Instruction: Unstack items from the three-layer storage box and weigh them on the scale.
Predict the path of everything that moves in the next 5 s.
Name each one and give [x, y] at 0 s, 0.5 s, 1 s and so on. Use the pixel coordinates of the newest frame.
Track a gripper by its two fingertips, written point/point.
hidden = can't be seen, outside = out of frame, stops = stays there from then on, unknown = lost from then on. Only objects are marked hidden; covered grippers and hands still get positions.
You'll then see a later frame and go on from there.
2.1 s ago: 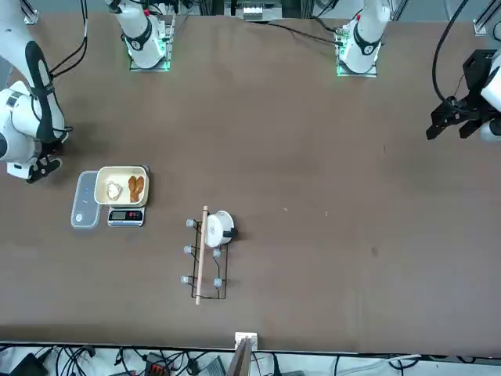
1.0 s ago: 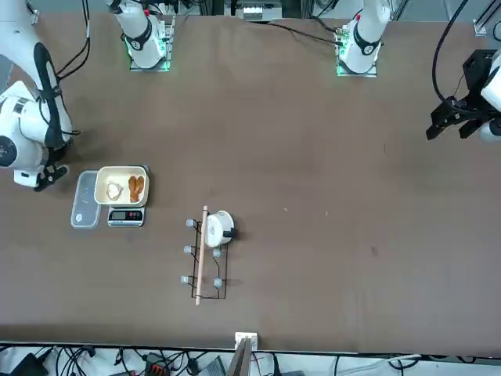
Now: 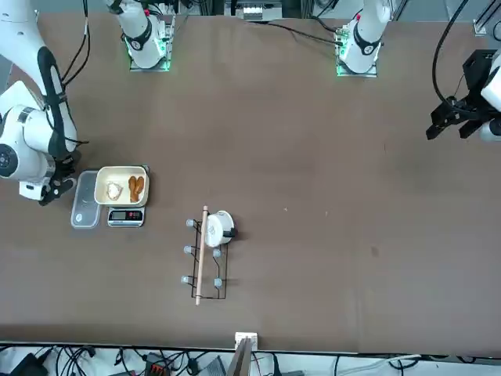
brown chicken wing: hidden hidden hidden [61, 157] [61, 157] [61, 157] [61, 157] [61, 157] [60, 157] [65, 160] [77, 164]
left gripper: [67, 169]/[70, 166] [65, 170]/[70, 165] [56, 158]/[62, 152] [53, 148]/[59, 142] [59, 152]/[67, 146] [57, 157]/[67, 153] [58, 159]/[67, 156] [58, 159]/[66, 157] [58, 159]/[65, 156] [65, 162]/[70, 158] [81, 168]/[81, 163]

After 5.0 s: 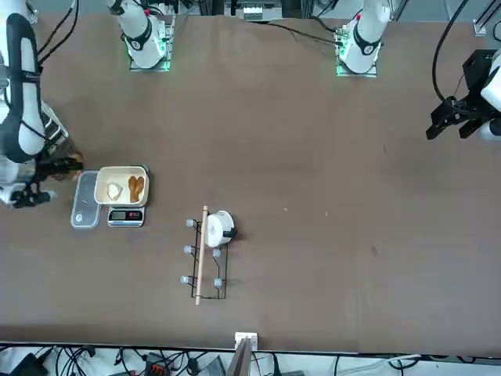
brown chicken wing: [77, 164] [108, 176] [121, 186] stops
dark translucent drawer with orange handle: [60, 157] [60, 157] hidden [60, 156] [59, 155] [58, 154] [56, 151] [53, 146] [49, 141] stops
left gripper: [81, 168]/[81, 163] [114, 179]/[114, 174] [112, 182]/[112, 176] [85, 171]/[85, 165] [78, 170]/[79, 165] [70, 168]/[73, 164] [64, 164]/[68, 161] [60, 158]/[64, 155] [56, 152]/[60, 149] [54, 149]/[58, 146] [51, 150]/[55, 147]

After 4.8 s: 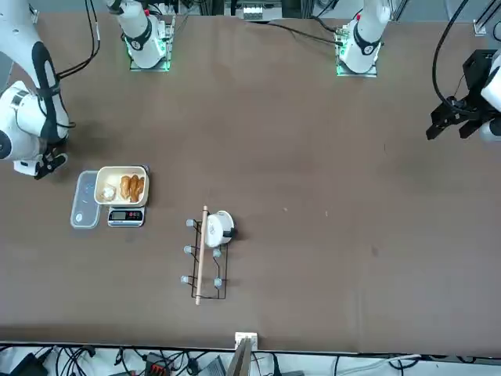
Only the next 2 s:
left gripper: [54, 149]/[58, 146] [53, 155]/[56, 152] [65, 174]/[66, 169] [59, 178]/[59, 173] [70, 166]/[72, 161]

